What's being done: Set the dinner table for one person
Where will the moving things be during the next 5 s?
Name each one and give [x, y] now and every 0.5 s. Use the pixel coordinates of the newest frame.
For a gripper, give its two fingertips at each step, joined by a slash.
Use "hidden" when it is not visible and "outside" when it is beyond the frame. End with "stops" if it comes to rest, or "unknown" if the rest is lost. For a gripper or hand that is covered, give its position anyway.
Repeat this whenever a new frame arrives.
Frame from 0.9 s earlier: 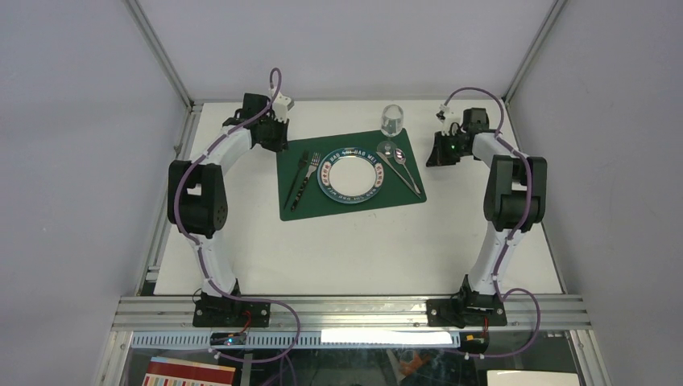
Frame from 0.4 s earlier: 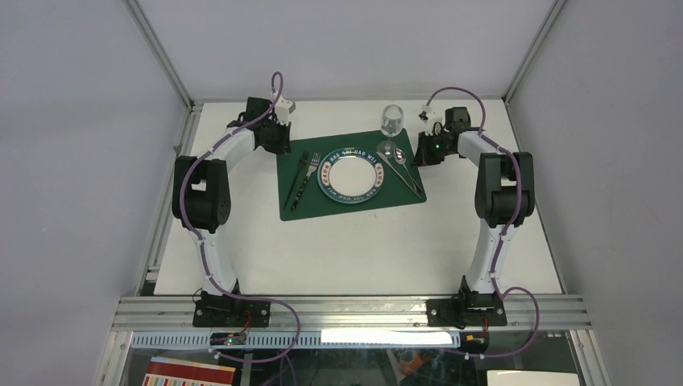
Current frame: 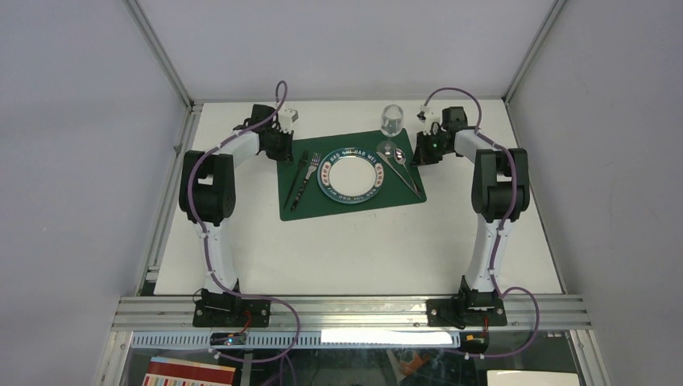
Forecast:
robot's left gripper: [293, 160]/[293, 160] [297, 154]/[298, 155] [300, 150]/[301, 151] [299, 148]/[303, 149] [280, 90]/[291, 95] [282, 108]/[292, 112] [282, 108]/[292, 112] [283, 112]/[293, 116] stops
robot's right gripper: [411, 165]/[411, 165] [411, 166]/[411, 166] [412, 173]/[412, 173] [412, 177]/[416, 176] [404, 179]/[410, 177] [406, 179]/[411, 177] [411, 184]/[416, 182] [412, 184]/[417, 182] [410, 178]/[415, 175] stops

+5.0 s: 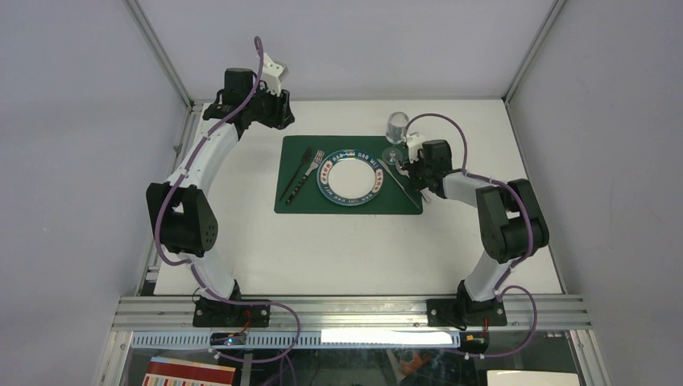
robot's left gripper: [285, 115]/[294, 119] [286, 118]/[295, 122] [286, 120]/[295, 124] [286, 122]/[296, 126] [286, 121]/[296, 126] [287, 122]/[296, 126] [286, 122]/[295, 126] [286, 120]/[295, 125] [285, 123]/[295, 128] [285, 122]/[294, 127] [226, 85]/[260, 96]
robot's right gripper: [411, 179]/[411, 179] [408, 179]/[408, 179] [403, 178]/[403, 178] [400, 178]/[404, 176] [404, 175]/[409, 172] [405, 192]/[411, 188] [406, 202]/[411, 199] [406, 201]/[407, 200] [404, 204]/[407, 202] [408, 198]/[414, 194] [484, 131]/[522, 130]

